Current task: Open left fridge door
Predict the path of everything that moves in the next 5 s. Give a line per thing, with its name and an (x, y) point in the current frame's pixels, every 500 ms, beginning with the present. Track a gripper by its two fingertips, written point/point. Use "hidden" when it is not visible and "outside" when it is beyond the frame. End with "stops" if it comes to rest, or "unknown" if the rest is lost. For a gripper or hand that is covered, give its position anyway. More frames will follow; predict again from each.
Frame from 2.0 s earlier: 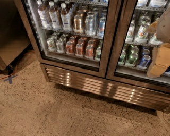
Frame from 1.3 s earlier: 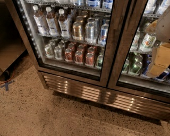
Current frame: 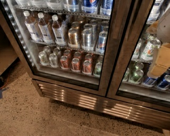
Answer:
robot gripper: (147, 30)/(150, 76) (132, 29)/(138, 78) (127, 28)/(134, 78) (122, 35)/(129, 80) (121, 37)/(130, 80) (123, 37)/(134, 78) (128, 40)/(142, 81) (126, 40)/(143, 81) (125, 39)/(142, 80) (123, 41)/(143, 83) (118, 42)/(137, 80)

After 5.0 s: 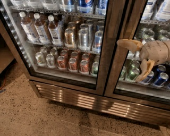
robot gripper: (118, 42)/(137, 80) (118, 45)/(137, 86) (121, 47)/(140, 91) (125, 48)/(145, 97) (128, 50)/(149, 103) (131, 43)/(151, 101) (130, 35)/(148, 86) (129, 28)/(145, 73) (131, 27)/(143, 72) (134, 27)/(142, 72) (130, 26)/(138, 71)

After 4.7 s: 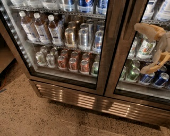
steel-framed glass fridge door: (62, 41) (62, 41) (62, 41) (62, 41) (62, 41) (62, 41) (62, 41) (62, 41) (62, 41) (62, 41) (74, 40)
robot gripper: (135, 27)/(141, 71) (128, 26)/(136, 71) (121, 25)/(131, 70) (116, 25)/(127, 68) (117, 23)/(126, 65) (118, 22)/(124, 61) (119, 21)/(124, 59) (119, 20)/(125, 56) (120, 19)/(125, 54) (120, 19)/(124, 54) (126, 19)/(122, 52)

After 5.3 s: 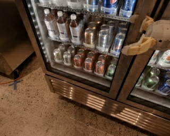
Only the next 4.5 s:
steel-framed glass fridge door: (86, 40) (86, 40) (86, 40) (86, 40) (86, 40) (82, 40) (77, 42) (73, 44) (70, 44) (69, 45)
robot gripper: (131, 19)/(122, 51) (131, 19)/(121, 49) (130, 18)/(119, 40) (130, 18)/(119, 32) (130, 18)/(121, 29) (118, 25)/(118, 29) (117, 27)/(117, 30) (116, 28)/(116, 31) (117, 28)/(116, 32) (117, 26)/(115, 40)

